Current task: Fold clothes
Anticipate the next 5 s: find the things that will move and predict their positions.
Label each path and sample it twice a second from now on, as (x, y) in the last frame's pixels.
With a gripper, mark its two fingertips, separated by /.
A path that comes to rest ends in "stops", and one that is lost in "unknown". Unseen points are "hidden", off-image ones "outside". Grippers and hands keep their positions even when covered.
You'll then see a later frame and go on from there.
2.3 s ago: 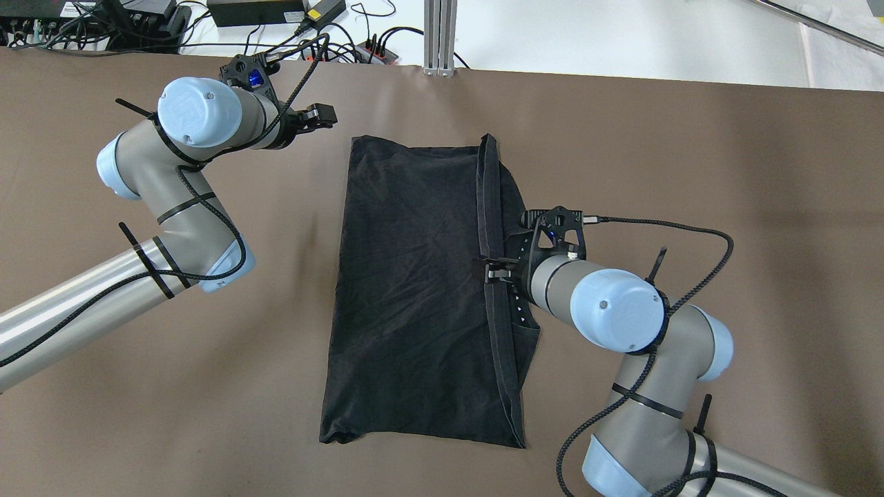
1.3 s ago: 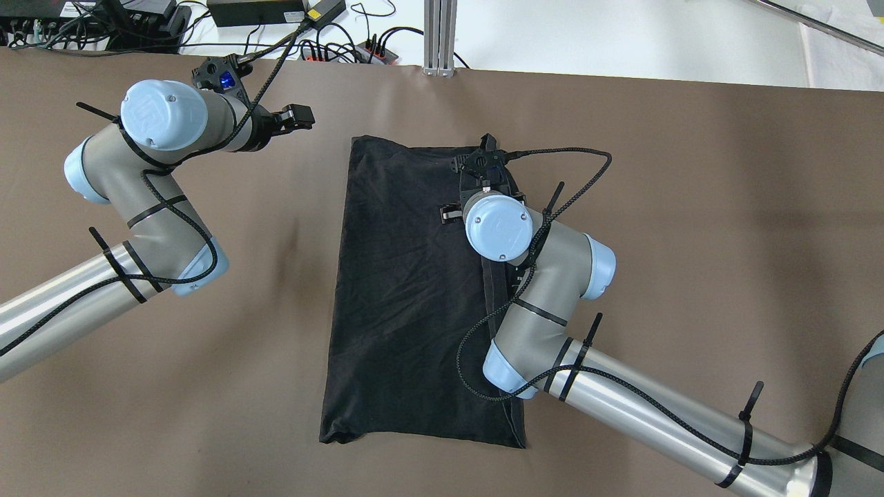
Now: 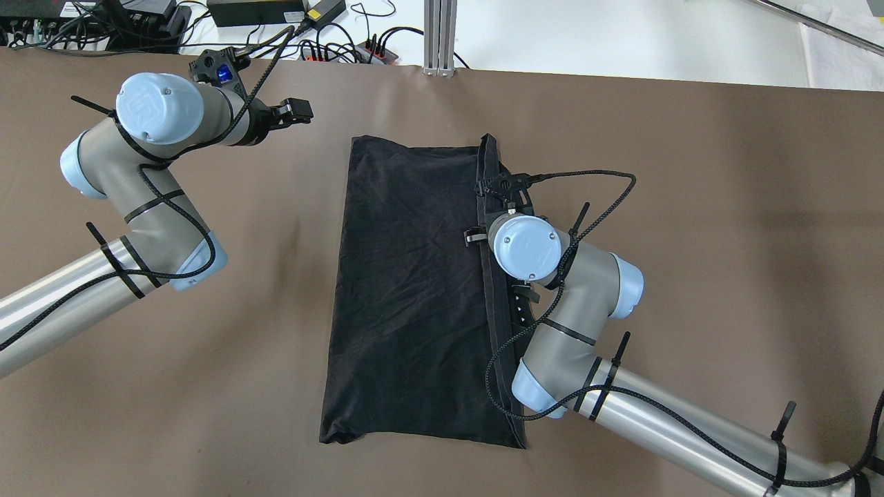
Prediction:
black garment: (428, 293) (428, 293) (428, 293) (431, 292) (434, 291) (434, 291) (434, 291) (437, 291) (443, 289) (449, 288) (452, 287)
robot's right gripper: (479, 229)/(523, 222) (471, 236)/(514, 229) (473, 241)/(516, 234) (477, 240)/(520, 232) (482, 234)/(525, 226) (484, 234)/(527, 227) (486, 234)/(529, 227) (491, 234)/(534, 226) (510, 229)/(553, 221) (535, 230)/(578, 222) (552, 231)/(595, 221)

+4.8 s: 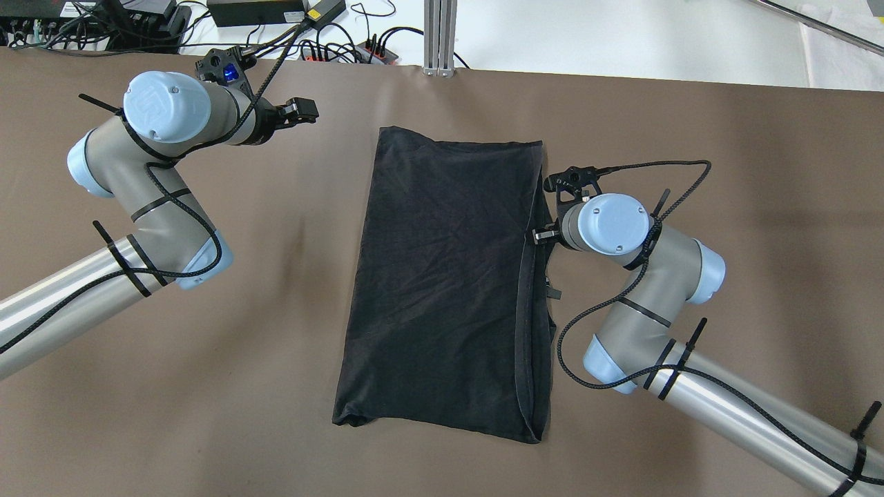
robot's right gripper: (548, 235)/(590, 225) (541, 224)/(584, 215) (515, 202)/(559, 195) (517, 199)/(561, 192) (524, 207)/(568, 200) (523, 206)/(566, 199) (525, 209)/(568, 202) (550, 223)/(593, 212) (549, 232)/(592, 221) (501, 237)/(547, 236) (468, 282)/(513, 284)

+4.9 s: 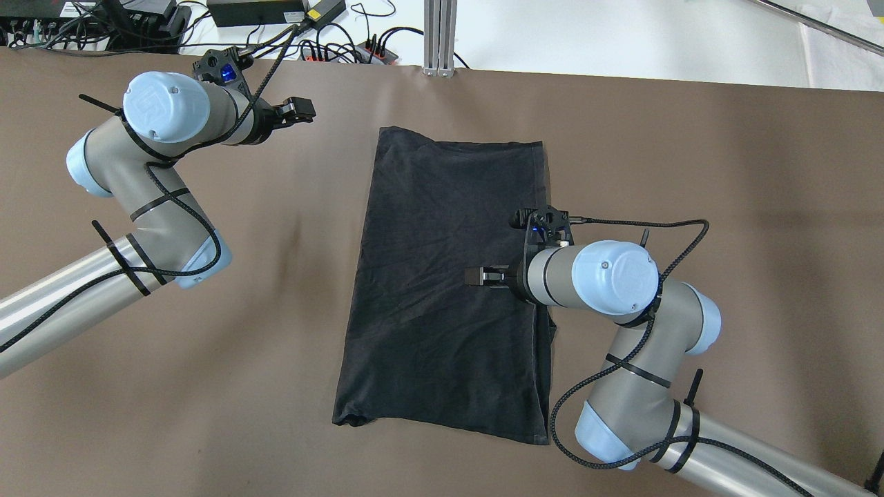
robot's right gripper: (472, 274)/(517, 275) (471, 295)/(514, 297) (493, 304)/(535, 306) (486, 303)/(528, 308) (483, 327)/(524, 340) (490, 367)/(530, 379) (486, 372)/(526, 384) (490, 371)/(530, 387) (503, 381)/(541, 401) (490, 396)/(529, 415) (465, 389)/(499, 406)

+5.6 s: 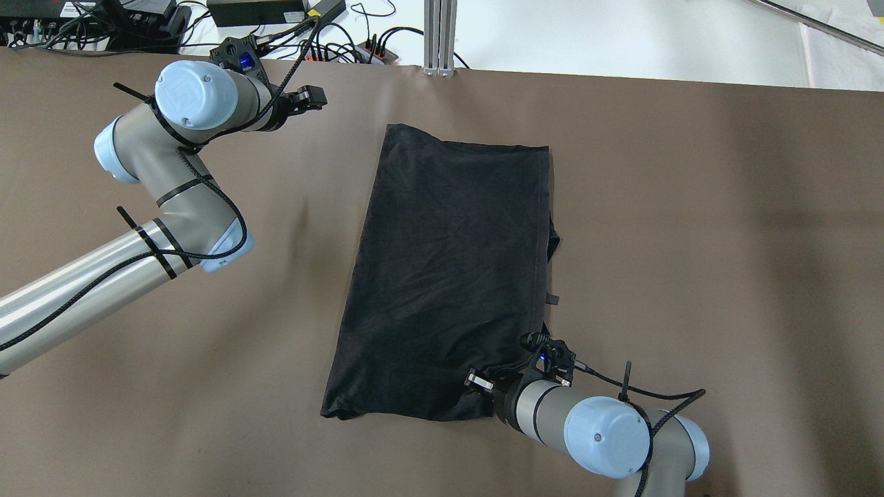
black garment: (447, 282) (445, 280) (445, 280) (445, 280) (445, 280) (445, 280) (445, 280) (445, 280) (445, 280) (446, 293) (446, 337)
robot's left gripper: (277, 118)/(320, 103) (298, 131)/(341, 112) (333, 224)/(373, 197) (328, 328)/(368, 299) (319, 371)/(356, 347) (305, 378)/(343, 356) (306, 399)/(346, 380) (314, 403)/(349, 387) (331, 394)/(338, 391) (345, 397)/(347, 396) (344, 419)/(345, 418)
robot's right gripper: (472, 379)/(476, 381) (468, 374)/(471, 376) (462, 373)/(466, 375) (461, 374)/(464, 376) (461, 376)/(464, 378) (460, 376)/(464, 378) (460, 374)/(464, 376) (459, 374)/(463, 375) (460, 374)/(463, 376) (460, 387)/(464, 389) (466, 430)/(470, 431)

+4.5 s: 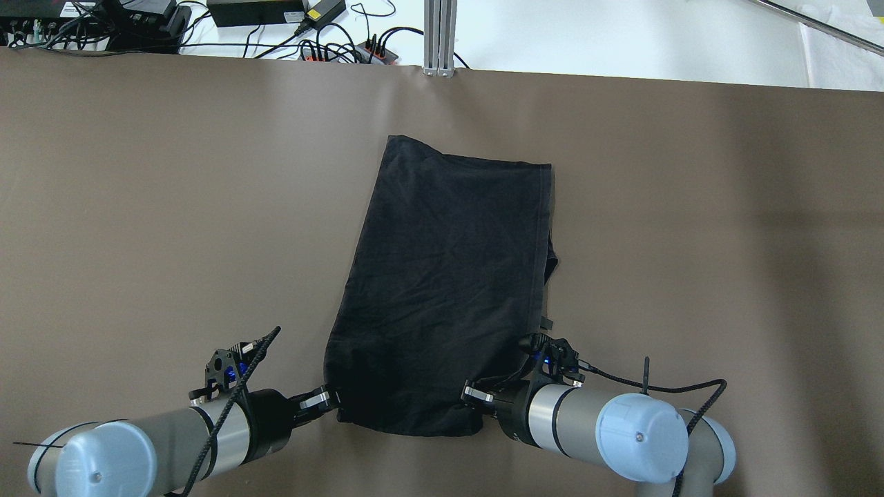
black garment: (446, 294) (446, 336) (448, 316) (455, 285) (455, 278) stops
robot's left gripper: (346, 397)/(347, 396) (344, 419)/(345, 418) (344, 355)/(346, 354) (360, 258)/(361, 257) (381, 224)/(383, 223) (377, 222)/(378, 221) (371, 219)/(388, 207) (340, 202)/(377, 174) (282, 147)/(320, 119) (247, 121)/(285, 94) (242, 122)/(280, 95)
robot's right gripper: (460, 389)/(464, 391) (466, 431)/(470, 432) (476, 382)/(480, 384) (483, 307)/(486, 310) (488, 271)/(492, 273) (482, 259)/(485, 261) (481, 244)/(498, 256) (487, 221)/(524, 249) (473, 221)/(511, 250) (436, 279)/(481, 301) (435, 273)/(480, 288)

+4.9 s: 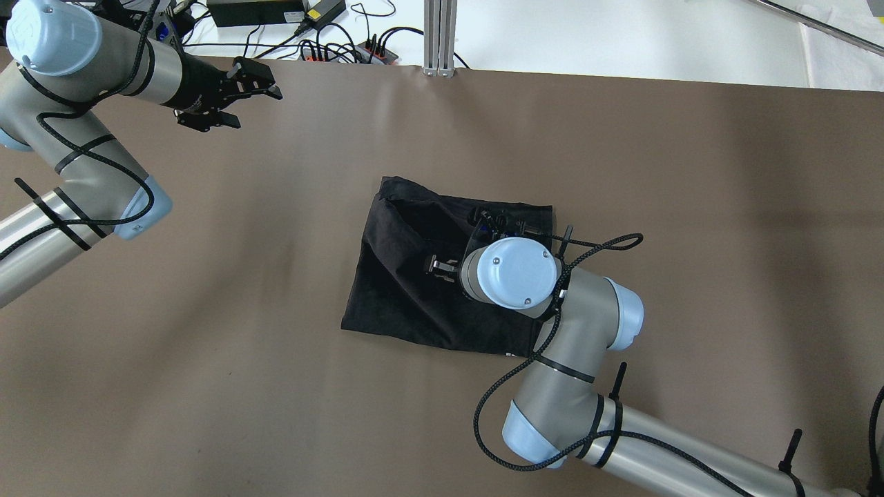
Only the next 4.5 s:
robot's right gripper: (429, 281)/(475, 297) (456, 238)/(499, 250) (535, 155)/(578, 163) (558, 128)/(602, 135) (517, 168)/(557, 181) (504, 194)/(542, 205) (507, 210)/(540, 218) (508, 220)/(534, 225) (527, 227)/(528, 227) (528, 218)/(529, 218)

